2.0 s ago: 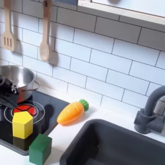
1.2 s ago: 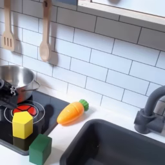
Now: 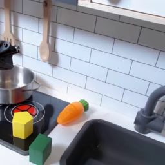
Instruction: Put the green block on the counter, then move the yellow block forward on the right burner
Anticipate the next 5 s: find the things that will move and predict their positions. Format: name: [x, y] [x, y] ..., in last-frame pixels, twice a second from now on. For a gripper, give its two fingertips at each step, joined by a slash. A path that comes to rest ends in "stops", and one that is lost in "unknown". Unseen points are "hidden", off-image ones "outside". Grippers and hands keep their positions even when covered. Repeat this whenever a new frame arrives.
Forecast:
black robot gripper: [10, 69]/[13, 67] [12, 57]/[15, 55] [20, 43]/[22, 41] [17, 37]/[19, 35] [21, 29]/[23, 27] [21, 26]/[24, 23] [15, 22]/[18, 19] [12, 21]/[15, 18] [10, 14]/[13, 12] [5, 8]/[8, 6] [6, 7]/[8, 4]

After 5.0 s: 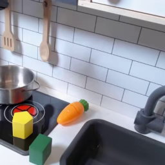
black robot gripper: [6, 7]/[8, 4] [11, 6]/[14, 3] [15, 3]/[18, 1] [17, 5]/[20, 2] [19, 7]/[22, 4] [20, 8]/[24, 5] [21, 5]/[25, 2] [17, 18]/[21, 15] [9, 33]/[15, 31] [9, 50]/[14, 49] [14, 68]/[20, 67]

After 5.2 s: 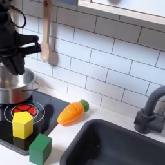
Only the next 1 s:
black robot gripper: [16, 75]/[22, 74] [5, 84]/[11, 83] outside

